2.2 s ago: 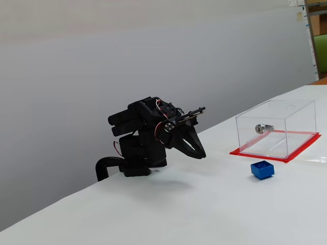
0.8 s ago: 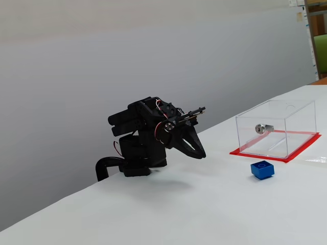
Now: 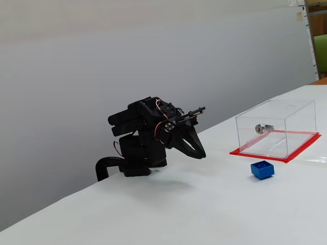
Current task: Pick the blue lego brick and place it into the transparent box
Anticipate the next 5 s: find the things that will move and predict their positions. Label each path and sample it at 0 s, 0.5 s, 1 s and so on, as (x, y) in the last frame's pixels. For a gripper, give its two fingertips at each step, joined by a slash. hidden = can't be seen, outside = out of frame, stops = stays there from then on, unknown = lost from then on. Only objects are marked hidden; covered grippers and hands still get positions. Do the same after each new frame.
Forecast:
black gripper: (202, 158)/(205, 156) (202, 158)/(205, 156) (202, 158)/(205, 156) (202, 158)/(205, 156) (202, 158)/(205, 156) (203, 157)/(206, 156) (205, 156)/(208, 155) (205, 150)/(208, 149) (204, 136)/(207, 135) (203, 121)/(206, 120) (216, 114)/(219, 113)

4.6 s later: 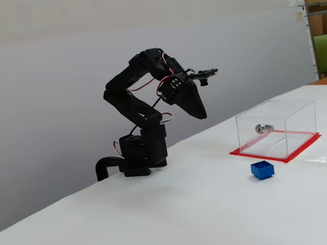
black gripper: (203, 118)/(206, 117) (219, 113)/(222, 112) (234, 115)/(238, 114) (242, 126)/(245, 125) (245, 132)/(245, 131) (244, 137)/(243, 135) (255, 149)/(247, 146) (263, 151)/(253, 148) (268, 152)/(255, 149) (269, 159)/(255, 153) (270, 168)/(255, 161)

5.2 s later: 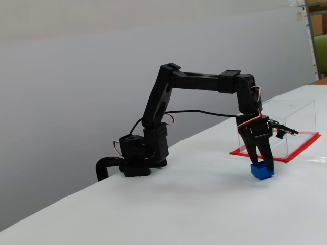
blue lego brick: (263, 170) (262, 170) (262, 170) (261, 169) (261, 169) (266, 126) (255, 89) (249, 77) (264, 75) (272, 87) (271, 97)
black gripper: (271, 171)/(255, 164) (270, 173)/(256, 166) (269, 174)/(257, 167) (268, 176)/(258, 169) (268, 176)/(258, 169) (272, 127)/(262, 124) (258, 90)/(252, 89) (253, 79)/(248, 76) (268, 77)/(263, 75) (277, 89)/(272, 87) (278, 92)/(272, 90)

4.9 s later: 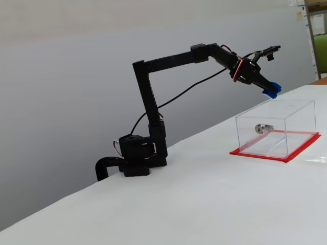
blue lego brick: (272, 90) (267, 124) (266, 138) stops
black gripper: (277, 92)/(272, 90) (278, 92)/(272, 90) (278, 92)/(271, 90) (274, 91)/(271, 89) (259, 91)/(259, 90) (238, 91)/(239, 90) (217, 97)/(220, 95) (206, 126)/(210, 124) (206, 151)/(209, 149) (204, 154)/(207, 153) (202, 157)/(205, 156)

